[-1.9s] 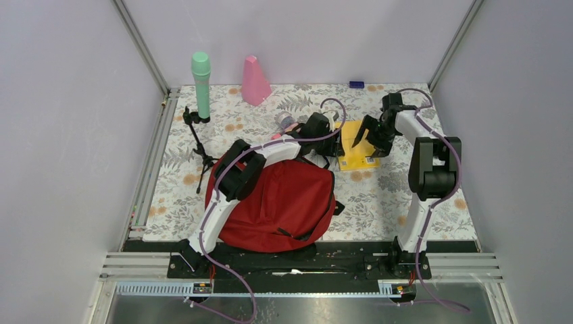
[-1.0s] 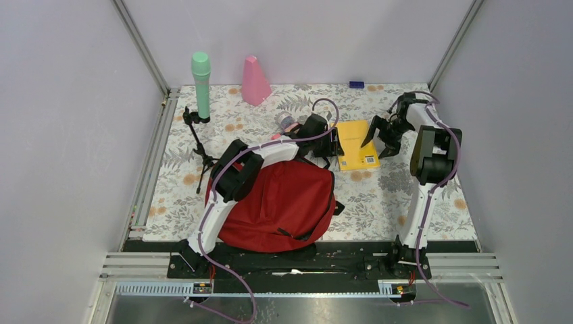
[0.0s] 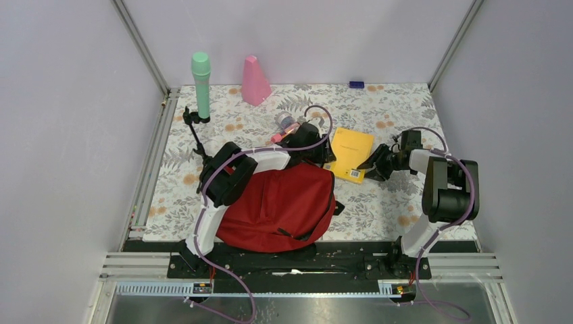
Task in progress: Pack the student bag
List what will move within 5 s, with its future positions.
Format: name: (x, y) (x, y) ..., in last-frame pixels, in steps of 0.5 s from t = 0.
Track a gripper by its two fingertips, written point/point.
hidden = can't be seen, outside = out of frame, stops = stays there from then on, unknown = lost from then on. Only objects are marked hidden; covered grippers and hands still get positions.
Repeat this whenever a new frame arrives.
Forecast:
yellow book: (350, 155) (344, 144) (343, 144) (340, 145) (334, 148) (328, 145) (325, 141) (325, 139) (333, 135) (326, 127) (321, 131)
robot's left gripper: (328, 160)/(336, 160) (327, 161)/(335, 160) (326, 162)/(334, 162) (321, 163)/(338, 165) (314, 168)/(333, 175) (328, 166)/(345, 182) (323, 157)/(341, 174) (324, 154)/(326, 156) (326, 150)/(328, 152) (322, 134)/(324, 135) (312, 143)/(314, 143)
robot's right gripper: (357, 167)/(363, 174) (360, 149)/(364, 153) (361, 153)/(363, 155) (356, 154)/(357, 155) (351, 159)/(352, 159) (347, 156)/(348, 157) (343, 154)/(343, 154) (340, 154)/(340, 154) (354, 138)/(359, 144) (369, 130)/(378, 140) (350, 139)/(353, 148)

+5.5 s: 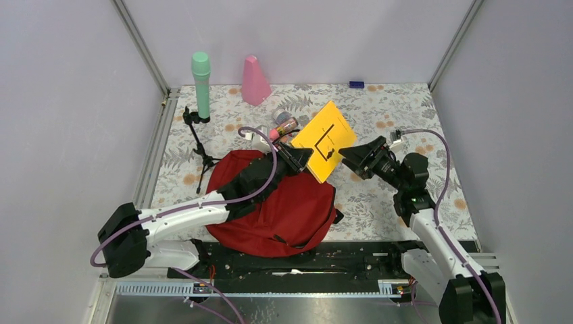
yellow book: (323, 141) (324, 137) (328, 134) (333, 134) (337, 136) (378, 158) (392, 173) (391, 175) (389, 175) (370, 176) (335, 181)
robot's left gripper: (309, 149)/(311, 149) (308, 148)/(309, 147) (311, 145)/(312, 144) (314, 144)/(314, 143) (307, 159)/(320, 152) (309, 176)/(334, 179) (322, 181)/(348, 187) (315, 186)/(332, 191) (321, 185)/(321, 185) (287, 148)/(287, 148) (272, 147)/(272, 147)
robot's right gripper: (340, 150)/(343, 159) (340, 145)/(341, 154) (341, 135)/(339, 142) (341, 135)/(340, 137) (342, 138)/(342, 139) (379, 154)/(383, 156) (391, 172)/(395, 174) (390, 175)/(394, 177) (390, 175)/(394, 177) (370, 171)/(373, 172) (344, 172)/(345, 173)

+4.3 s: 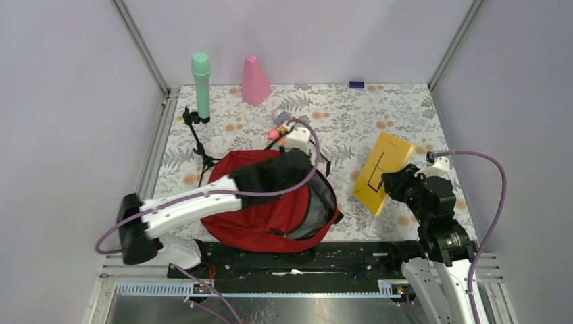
yellow book: (383, 174) (348, 179) (314, 185) (284, 199) (269, 194) hidden hidden hidden hidden hidden hidden
robot's left gripper: (306, 163)/(306, 163) (271, 144)/(271, 144) (275, 152)/(275, 152) (275, 151)/(275, 151) (277, 151)/(277, 151) (279, 151)/(279, 151) (278, 152)/(278, 152) (280, 153)/(283, 155) (267, 151)/(289, 161) (243, 180)/(265, 179) (250, 198)/(269, 198)
robot's right gripper: (383, 174)/(387, 175) (350, 173)/(352, 174) (320, 183)/(322, 184) (290, 196)/(293, 197) (272, 187)/(274, 189) (257, 187)/(260, 188) (266, 188)/(281, 189) (313, 184)/(332, 185) (328, 192)/(346, 186) (287, 229)/(299, 216) (271, 243)/(281, 231)

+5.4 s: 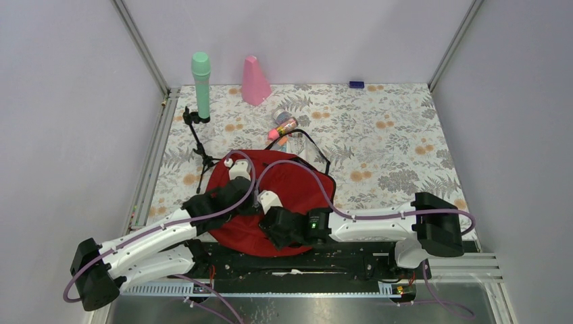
red backpack: (270, 203) (270, 203) (270, 202) (273, 198) (274, 197) (274, 195) stops
robot's left gripper: (255, 202)/(263, 202) (258, 201)/(258, 201) (257, 198)/(257, 198) (255, 194)/(255, 194) (251, 190)/(251, 190) (249, 188)/(249, 188) (248, 176)/(271, 180) (291, 184)/(311, 202) (305, 199)/(315, 210) (312, 206)/(312, 206) (313, 208)/(313, 208)
robot's right gripper: (271, 239)/(278, 231) (276, 235)/(276, 235) (283, 225)/(283, 225) (296, 214)/(296, 214) (307, 209)/(307, 209) (320, 201)/(320, 201) (331, 194)/(331, 194) (327, 188)/(327, 188) (325, 185)/(325, 185) (331, 182)/(331, 182) (339, 174)/(339, 174)

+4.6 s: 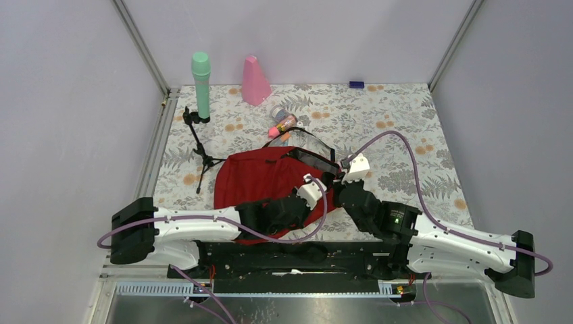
red backpack: (277, 193) (278, 194) (279, 195) (279, 196) (281, 196) (282, 197) (283, 198) (283, 198) (284, 199) stops
robot's left gripper: (312, 207)/(312, 207) (313, 209)/(313, 209) (310, 212)/(310, 212) (309, 214)/(309, 214) (305, 218)/(315, 228) (322, 191)/(346, 208) (320, 182)/(345, 195) (338, 190)/(345, 194) (342, 197)/(342, 197) (343, 205)/(343, 205) (339, 213)/(339, 213)
robot's right gripper: (333, 181)/(333, 181) (340, 173)/(340, 173) (344, 169)/(344, 169) (344, 166)/(344, 166) (347, 165)/(347, 165) (354, 166)/(354, 166) (355, 169)/(355, 169) (355, 169)/(355, 169) (356, 169)/(356, 169) (351, 170)/(351, 170) (350, 170)/(350, 170)

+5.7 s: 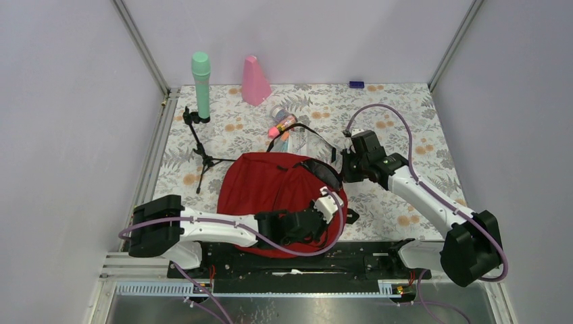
robot's left gripper: (332, 223)/(332, 223) (329, 200)/(351, 213) (336, 181)/(352, 187) (344, 190)/(345, 190) (346, 206)/(346, 206) (342, 218)/(342, 218) (342, 223)/(342, 223) (336, 226)/(336, 226) (341, 229)/(341, 229) (350, 237)/(350, 237) (353, 242)/(353, 242)
robot's right gripper: (341, 176)/(341, 176) (344, 163)/(344, 163) (347, 168)/(347, 168) (347, 171)/(347, 171) (343, 175)/(343, 175) (342, 172)/(342, 172) (339, 170)/(339, 170) (334, 168)/(334, 168) (329, 161)/(329, 161) (320, 162)/(320, 162) (311, 166)/(311, 166)

